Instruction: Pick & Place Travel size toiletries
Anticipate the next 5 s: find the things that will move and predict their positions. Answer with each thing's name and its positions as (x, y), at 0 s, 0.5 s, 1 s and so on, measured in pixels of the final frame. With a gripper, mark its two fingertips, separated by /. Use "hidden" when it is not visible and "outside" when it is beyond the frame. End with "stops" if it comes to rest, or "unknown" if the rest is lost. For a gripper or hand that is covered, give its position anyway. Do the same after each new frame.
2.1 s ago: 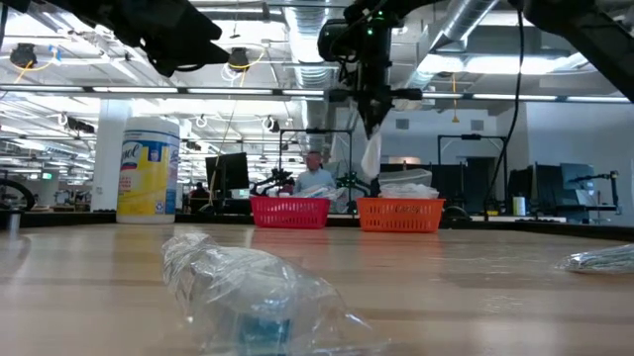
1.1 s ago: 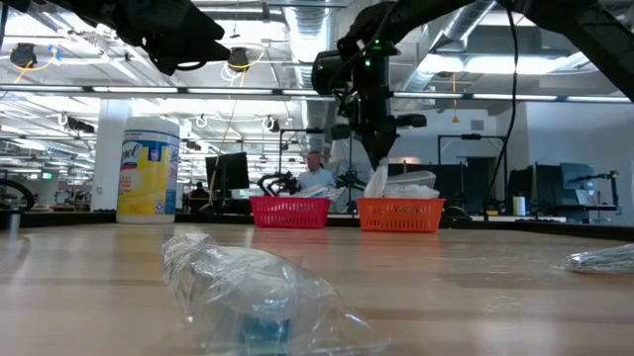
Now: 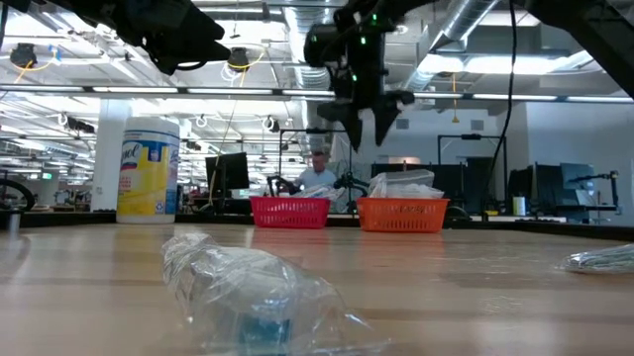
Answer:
toothbrush in clear wrapper: (256, 299) (256, 299) (256, 299) (256, 299) (256, 299) (256, 299) (256, 299) (256, 299) (256, 299) (283, 278) (330, 242)
robot's left gripper: (230, 52)/(223, 34) (229, 53)/(223, 35) (228, 50)/(219, 31) (226, 47)/(215, 27) (226, 47)/(212, 25) (168, 107)/(101, 65) (104, 166)/(103, 165) (303, 241)/(303, 241) (105, 224)/(105, 224) (257, 250)/(257, 250) (322, 219)/(322, 219)
robot's right gripper: (358, 151)/(377, 145) (340, 110)/(358, 105) (355, 50)/(360, 36) outside (405, 34)/(404, 24) outside outside/(416, 11) (425, 5)/(414, 20) (421, 16)/(412, 30) (423, 23)/(415, 36) (423, 22)/(414, 35)

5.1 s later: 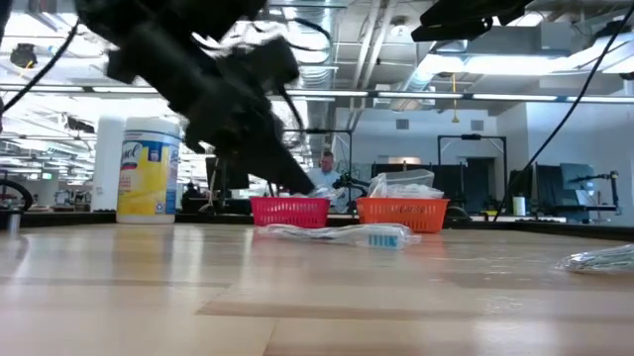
toothbrush in clear wrapper: (339, 235) (339, 235) (339, 235) (337, 227) (324, 171) (307, 100) (314, 148) (300, 180) (302, 191) stops
robot's left gripper: (318, 193)/(318, 193) (318, 185)/(314, 192) (353, 209)/(347, 224) (346, 239)/(345, 243) (350, 169)/(351, 170) (314, 93)/(315, 93) (327, 138)/(328, 138) (317, 172)/(318, 172) (304, 191)/(308, 188) (310, 170)/(314, 168) (331, 117)/(331, 117)
robot's right gripper: (423, 22)/(414, 36) (420, 24)/(412, 37) (411, 42)/(405, 52) (412, 56)/(405, 60) outside outside outside outside stops

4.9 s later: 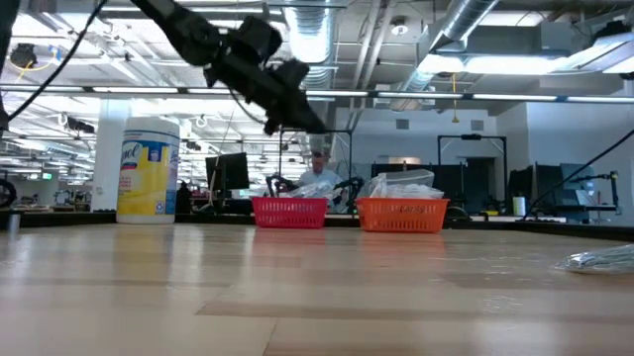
slim toiletry in shiny clear wrapper: (610, 260) (610, 260) (610, 260) (610, 260) (610, 260) (571, 252) (520, 245) (548, 218) hidden hidden hidden
robot's left gripper: (324, 128)/(324, 128) (359, 87)/(359, 87) (343, 100)/(343, 100) (337, 99)/(337, 99) (337, 96)/(337, 96) (337, 94)/(337, 94) (337, 94)/(337, 94) (336, 92)/(336, 92) (329, 103)/(329, 103) (318, 107)/(318, 107) (312, 54)/(312, 54)
robot's right gripper: outside outside (486, 67)/(469, 90) (605, 156)/(549, 172) outside/(585, 245) (605, 282)/(561, 266) (539, 265)/(535, 263) (552, 236)/(548, 235) outside outside outside

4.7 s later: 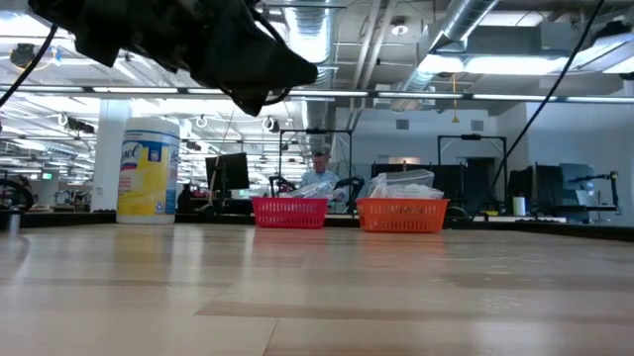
robot's left gripper: (316, 76)/(316, 76) (313, 49)/(313, 49) (314, 49)/(314, 49) (311, 50)/(311, 50) stops

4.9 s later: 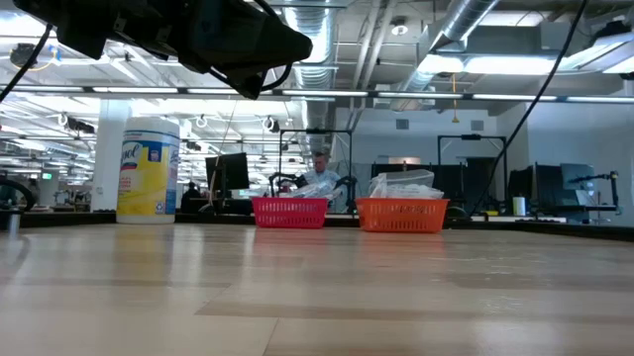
robot's right gripper: outside outside outside outside (483, 73)/(483, 73) (424, 164)/(424, 164) (412, 210)/(412, 210) (388, 196)/(388, 196) (414, 195)/(414, 195) stops

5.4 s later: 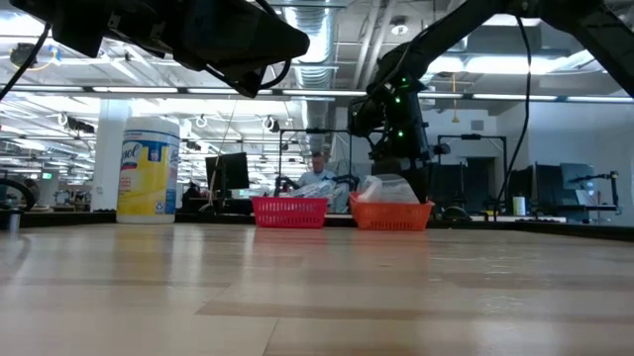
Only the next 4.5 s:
robot's left gripper: (306, 43)/(306, 42) (306, 43)/(306, 43) (300, 33)/(300, 33) (232, 59)/(232, 58) (223, 60)/(223, 60) (223, 57)/(223, 56) (223, 56)/(223, 56) (223, 56)/(223, 56) stops
robot's right gripper: (421, 201)/(421, 201) (419, 198)/(419, 198) (336, 163)/(336, 163) (315, 148)/(315, 148) (300, 189)/(300, 189) (316, 195)/(316, 195) (313, 184)/(313, 184) (281, 86)/(281, 86) (277, 108)/(277, 108) (344, 90)/(344, 90)

